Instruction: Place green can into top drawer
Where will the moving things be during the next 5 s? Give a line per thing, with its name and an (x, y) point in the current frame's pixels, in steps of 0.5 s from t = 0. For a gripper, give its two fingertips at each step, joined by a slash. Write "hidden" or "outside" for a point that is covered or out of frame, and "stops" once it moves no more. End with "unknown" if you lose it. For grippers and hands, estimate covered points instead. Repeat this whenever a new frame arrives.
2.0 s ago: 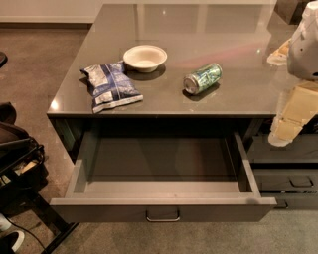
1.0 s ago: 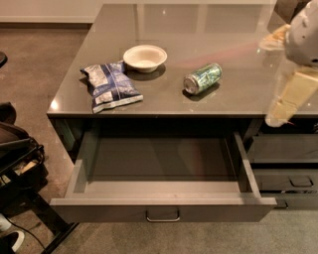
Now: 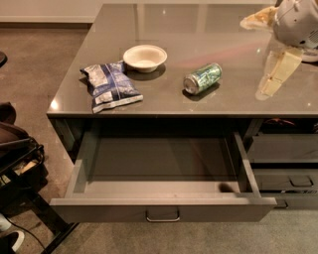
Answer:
green soda can: (203, 79) (203, 79) (203, 79) (203, 79) (203, 79) (197, 75) (195, 75) (195, 75) (194, 74) (189, 69) (189, 69)
robot gripper with yellow fingers: (260, 97)/(242, 24) (254, 91)/(228, 24) (242, 90)/(212, 32) (233, 89)/(202, 36) (224, 90)/(194, 37) (202, 90)/(175, 40) (200, 92)/(173, 45) (201, 94)/(176, 52) (197, 90)/(177, 60) (187, 81)/(175, 62) (187, 82)/(175, 62)

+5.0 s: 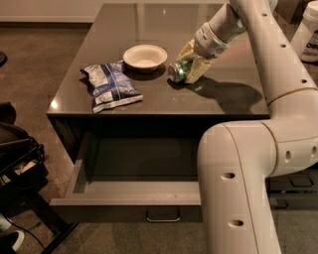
green soda can: (189, 69) (197, 56) (205, 42) (212, 31) (214, 26) (224, 29) (236, 46) (227, 66) (222, 70) (208, 103) (197, 129)
robot gripper with yellow fingers: (187, 82)/(175, 62) (194, 70)/(185, 47) (200, 57)/(195, 33) (205, 48)/(203, 20) (207, 43)/(207, 13) (212, 47)/(216, 14) (218, 61)/(226, 31) (210, 79)/(217, 53) (206, 84)/(212, 57) (191, 111)/(198, 91) (181, 135)/(189, 118)

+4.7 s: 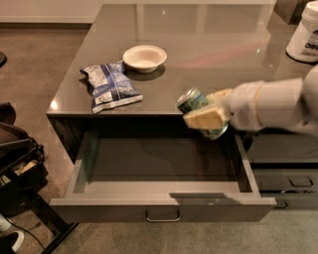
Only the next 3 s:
green soda can: (203, 114) (195, 137) (187, 160) (182, 165) (177, 171) stops
robot gripper with yellow fingers: (186, 121)/(194, 102) (178, 142)/(187, 126) (171, 164)/(180, 150) (167, 170)/(176, 155) (163, 175)/(172, 161) stops

